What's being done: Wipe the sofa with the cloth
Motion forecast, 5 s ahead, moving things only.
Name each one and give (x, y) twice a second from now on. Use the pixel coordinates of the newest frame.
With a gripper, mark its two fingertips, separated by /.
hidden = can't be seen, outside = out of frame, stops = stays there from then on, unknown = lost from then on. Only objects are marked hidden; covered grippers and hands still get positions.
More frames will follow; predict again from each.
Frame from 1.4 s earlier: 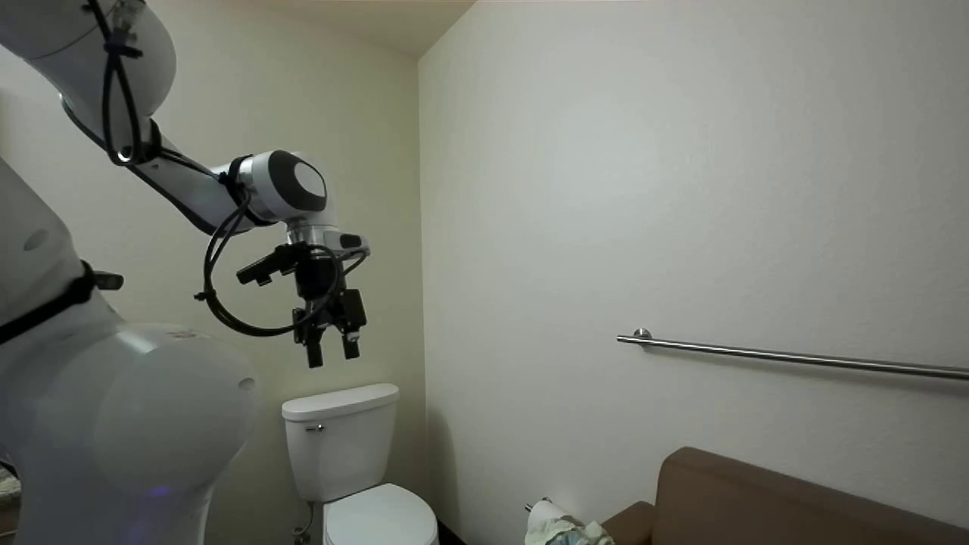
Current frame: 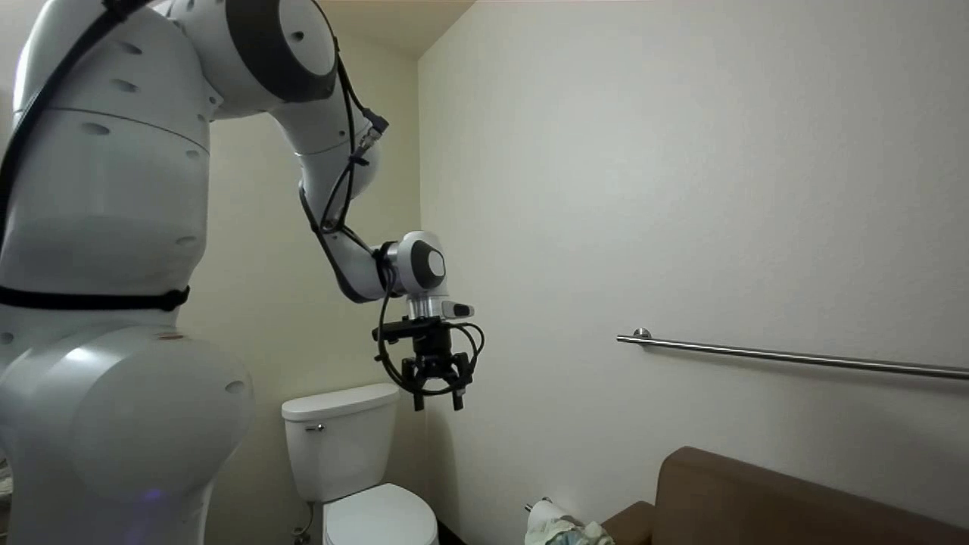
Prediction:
gripper: (457, 410)/(422, 411) (458, 408)/(423, 410) (505, 426)/(480, 424) (546, 466)/(530, 460) (542, 459)/(528, 452) (573, 503)/(562, 491) outside outside/(615, 538) (612, 528)/(594, 510) (585, 534)/(565, 519) outside/(561, 539)

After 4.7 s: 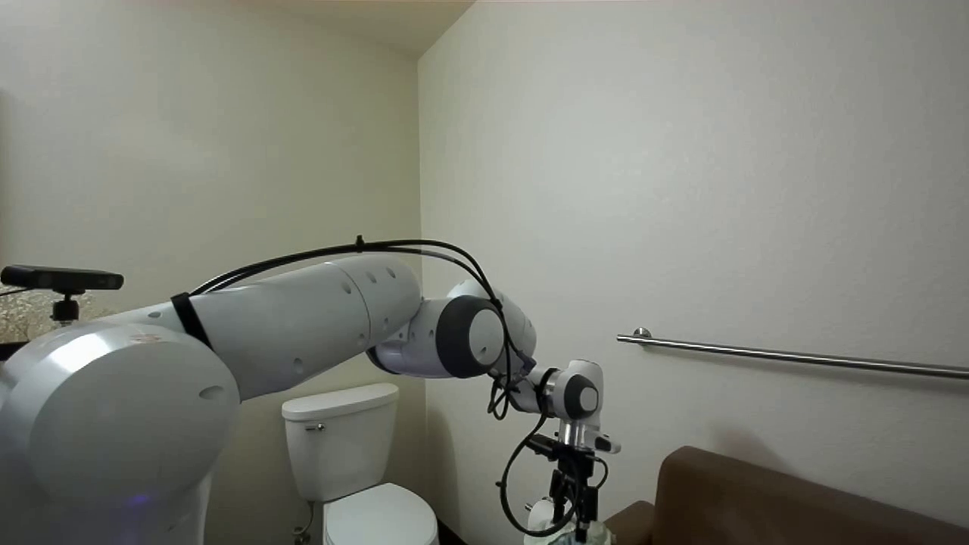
gripper: (581, 542)/(560, 526) outside/(566, 543) outside outside outside outside/(562, 541) outside outside outside outside (583, 543)/(579, 542)

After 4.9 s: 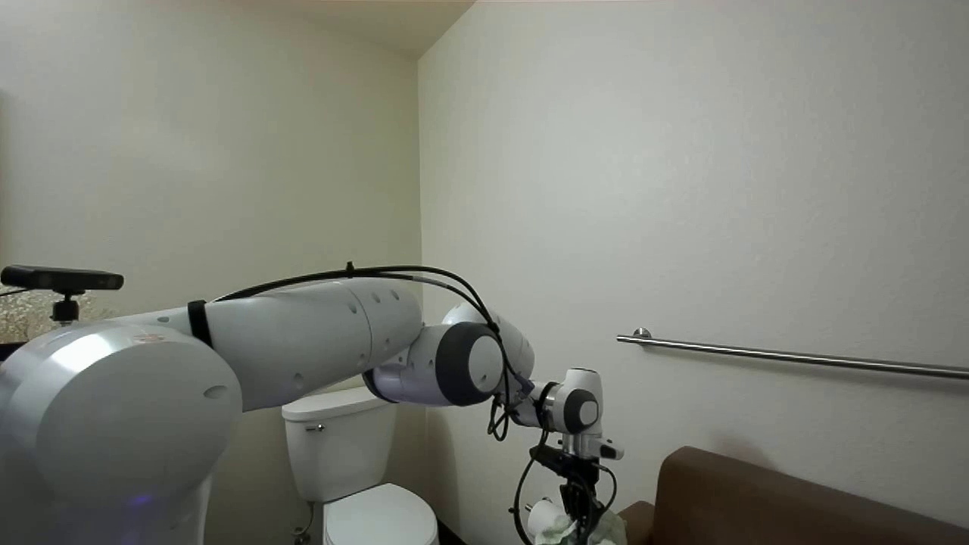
pale green cloth: (584, 534) (583, 525) (581, 515) (577, 515) (573, 516) (569, 517) (563, 529) (558, 540) (566, 540) (582, 535) (612, 522)
gripper: (583, 543)/(579, 542) (586, 536)/(582, 533) (578, 500)/(574, 498) (568, 509)/(566, 507) (565, 505)/(563, 504) (564, 506)/(563, 504) (555, 526)/(553, 524) outside outside outside (607, 522)/(605, 519)

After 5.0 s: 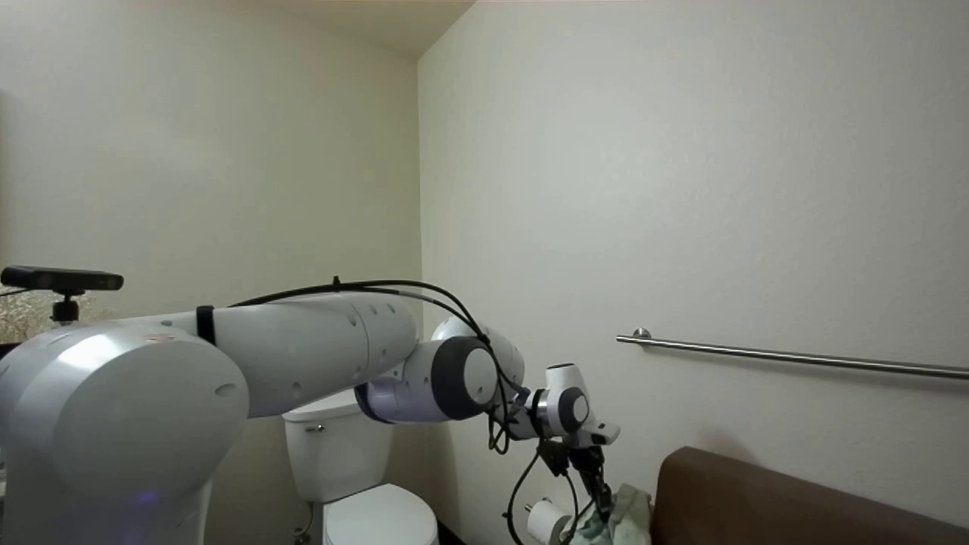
pale green cloth: (612, 522) (604, 499) (594, 482) (573, 511) (554, 539) (564, 541) (575, 536) (591, 523) (598, 503) (592, 478) (586, 466)
gripper: (607, 522)/(605, 519) (595, 495)/(593, 492) (591, 462)/(589, 461) (571, 497)/(569, 497) outside outside outside (586, 531)/(584, 528) (595, 493)/(593, 490) (585, 460)/(582, 458) (584, 442)/(583, 441)

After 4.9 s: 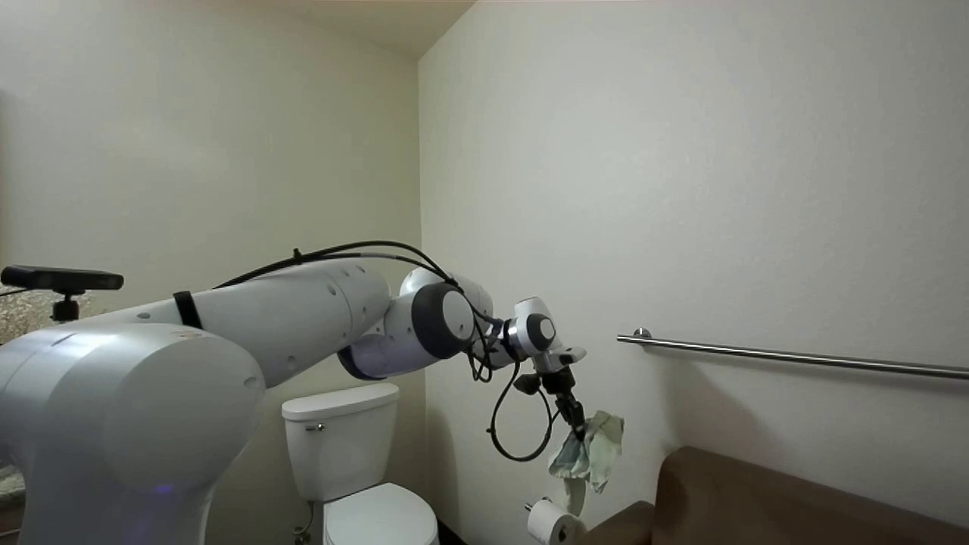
pale green cloth: (587, 457) (580, 491) (562, 539) (571, 537) (581, 535) (591, 526) (604, 493) (585, 503) (560, 520) (544, 536) (560, 539)
gripper: (584, 441)/(582, 440) (580, 474)/(579, 473) outside outside outside (596, 531)/(594, 530) (603, 481)/(601, 479) (578, 481)/(576, 479) (560, 508)/(558, 507) (544, 534)/(542, 533) outside

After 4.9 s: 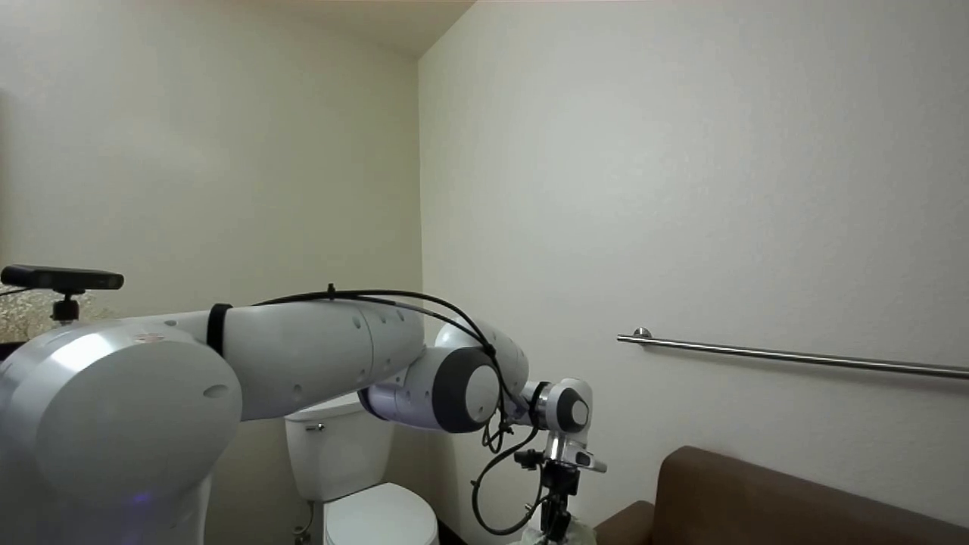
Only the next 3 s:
pale green cloth: (556, 540) (591, 532) (598, 531) stops
gripper: outside outside/(580, 543) (607, 529)/(606, 527) (610, 530)/(608, 527) (602, 535)/(595, 523) (586, 498)/(575, 484) (560, 475)/(551, 469)

